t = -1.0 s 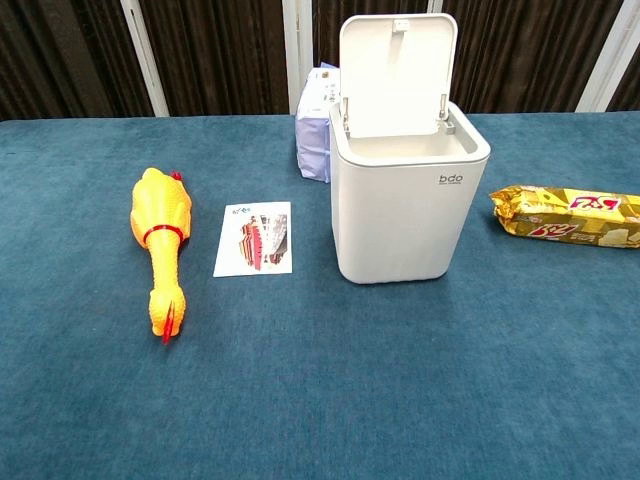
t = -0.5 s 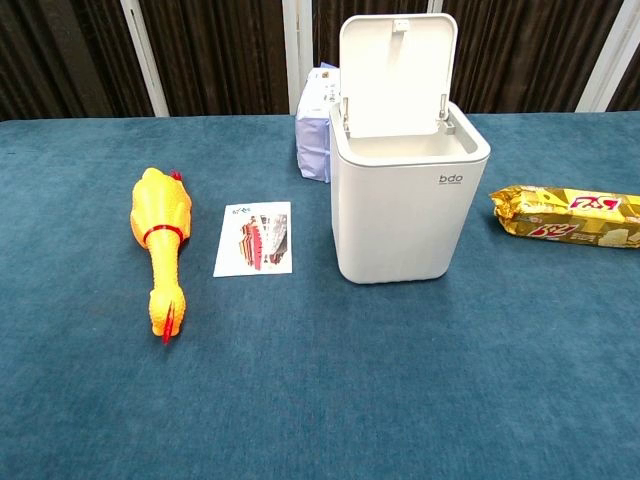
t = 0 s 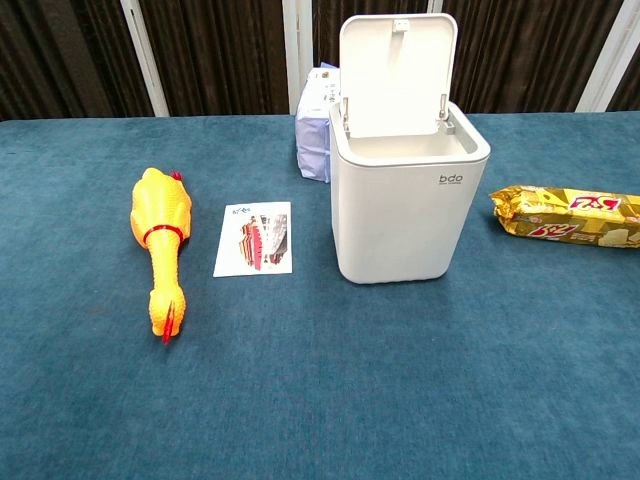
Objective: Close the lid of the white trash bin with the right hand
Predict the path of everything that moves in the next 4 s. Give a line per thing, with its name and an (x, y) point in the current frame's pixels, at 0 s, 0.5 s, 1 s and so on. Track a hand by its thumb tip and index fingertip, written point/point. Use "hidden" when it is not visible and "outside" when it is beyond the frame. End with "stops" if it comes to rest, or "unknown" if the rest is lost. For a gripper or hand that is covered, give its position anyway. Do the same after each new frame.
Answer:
white trash bin lid: (397, 76) (397, 76) (397, 76) (397, 76) (401, 77) (399, 104) (406, 128) stops
right robot hand: outside outside (531, 43)/(479, 9) (499, 51)/(450, 12) (473, 71)/(416, 22) (482, 131)/(407, 89) (486, 184)/(404, 143) (488, 190)/(407, 148) (590, 113)/(538, 34)

